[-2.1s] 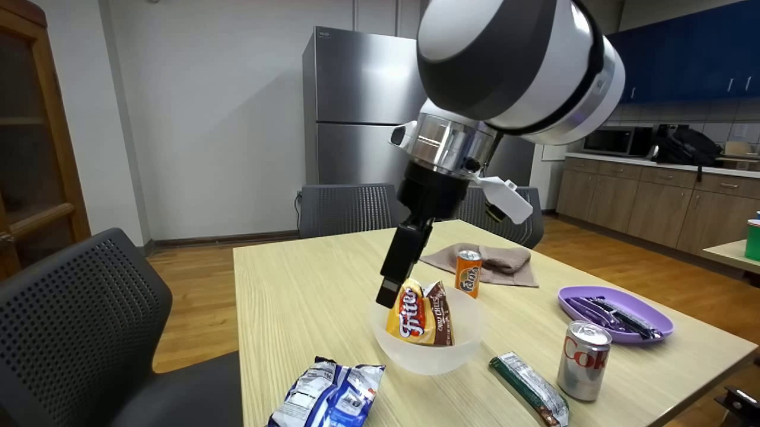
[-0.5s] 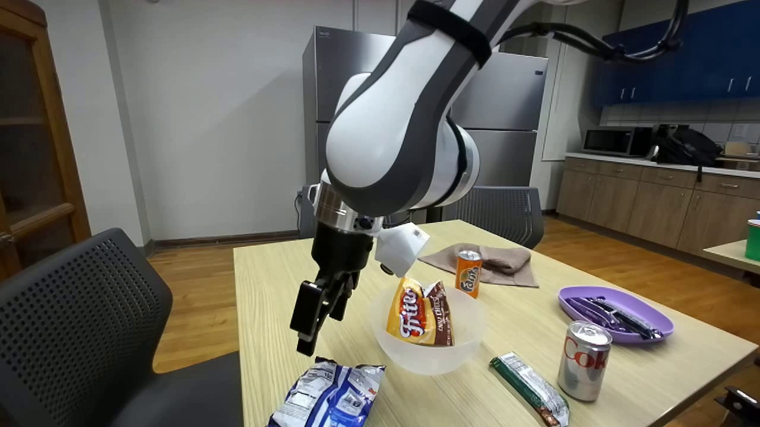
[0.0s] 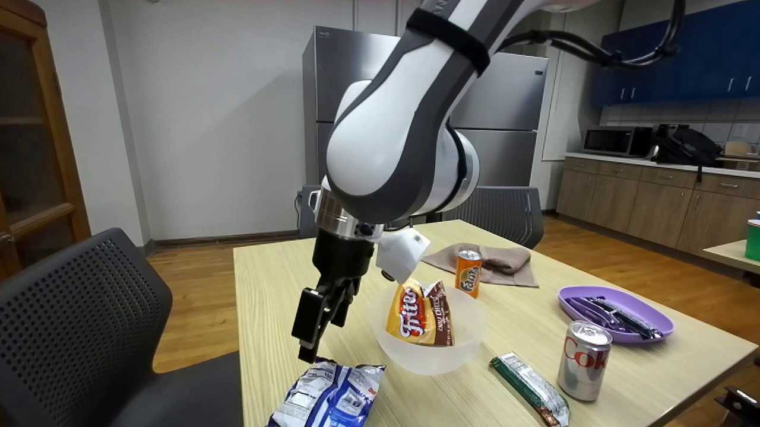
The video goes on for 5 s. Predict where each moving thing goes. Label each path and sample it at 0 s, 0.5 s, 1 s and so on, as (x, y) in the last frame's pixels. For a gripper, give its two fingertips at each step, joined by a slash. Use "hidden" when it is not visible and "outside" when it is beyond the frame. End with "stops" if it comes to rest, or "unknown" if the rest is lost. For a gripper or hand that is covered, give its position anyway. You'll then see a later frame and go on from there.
blue and white chip bag: (327, 402) (327, 402) (327, 402) (327, 402) (326, 403) (324, 405) (316, 400) (312, 358) (328, 320) (360, 301) (397, 289)
gripper: (334, 324)/(309, 357) (335, 338)/(311, 372) (334, 340)/(309, 373) (335, 343)/(311, 377) (331, 354)/(316, 376) (323, 369)/(322, 371) (309, 374)/(308, 374) (306, 316)/(306, 316) (319, 279)/(319, 280) (359, 265)/(359, 265) (394, 257)/(394, 257)

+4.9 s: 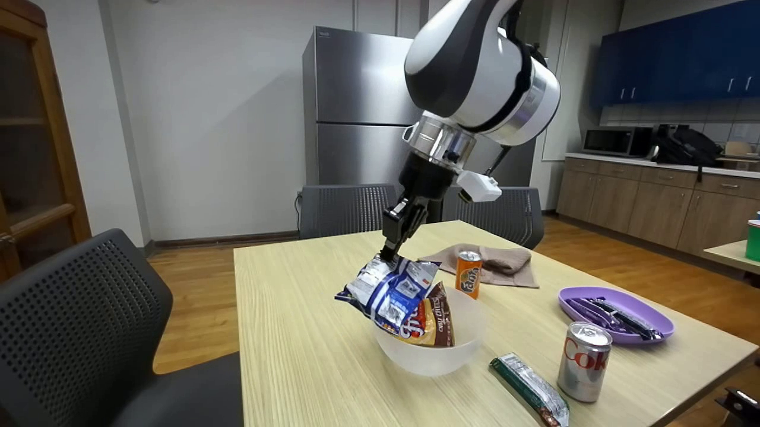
blue and white chip bag: (388, 291) (422, 285) (431, 308) (435, 318) stops
gripper: (385, 258)/(385, 258) (421, 255)/(421, 255) (441, 265)/(434, 269) (460, 268)/(449, 278) (476, 263)/(466, 274) (476, 262)/(465, 274) (476, 260)/(464, 272) (488, 243)/(472, 254) (520, 249)/(502, 260) (536, 261)/(516, 274) (539, 285)/(515, 298)

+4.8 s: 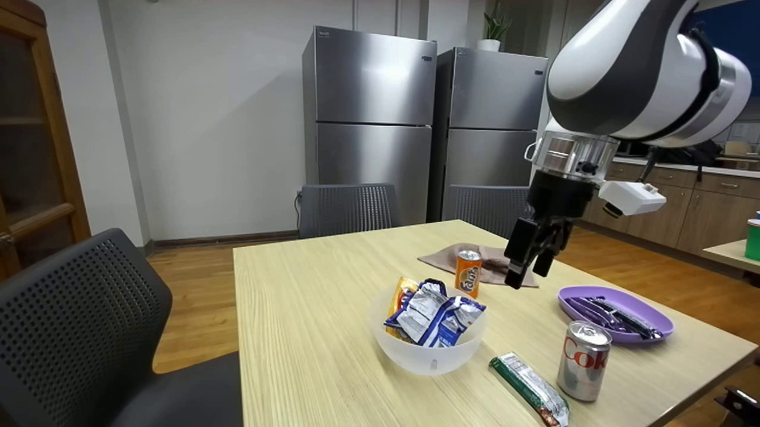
gripper: (536, 273)/(514, 286) (538, 294)/(513, 308) (540, 301)/(515, 315) (546, 323)/(524, 342) (536, 327)/(517, 351) (534, 337)/(515, 361) (535, 348)/(514, 371) (535, 352)/(512, 376) (529, 363)/(516, 377) (528, 366)/(518, 376) (527, 359)/(517, 368)

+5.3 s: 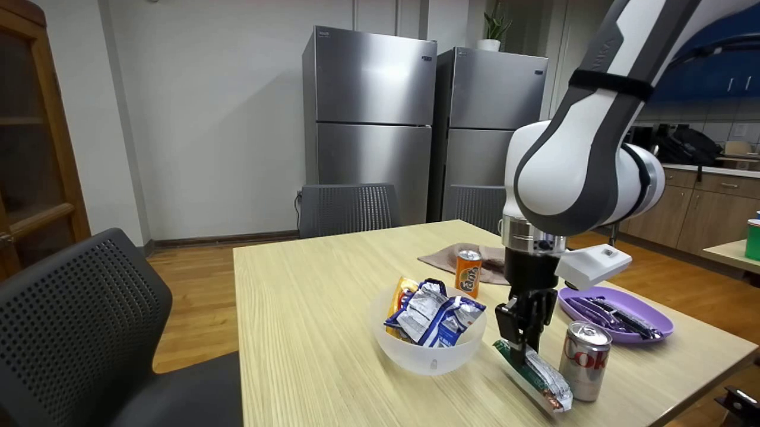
green wrapped snack bar: (534, 375) (538, 339) (542, 305) (558, 284) (575, 284) (593, 297) (609, 300) (625, 300) (631, 313) stops
gripper: (529, 351)/(518, 360) (530, 318)/(519, 325) (542, 290)/(528, 294) (561, 270)/(547, 272) (578, 272)/(564, 273) (595, 284)/(582, 286) (615, 288)/(601, 291) (631, 287)/(617, 290) (635, 288)/(618, 291) (639, 261)/(606, 267) (636, 255)/(601, 258)

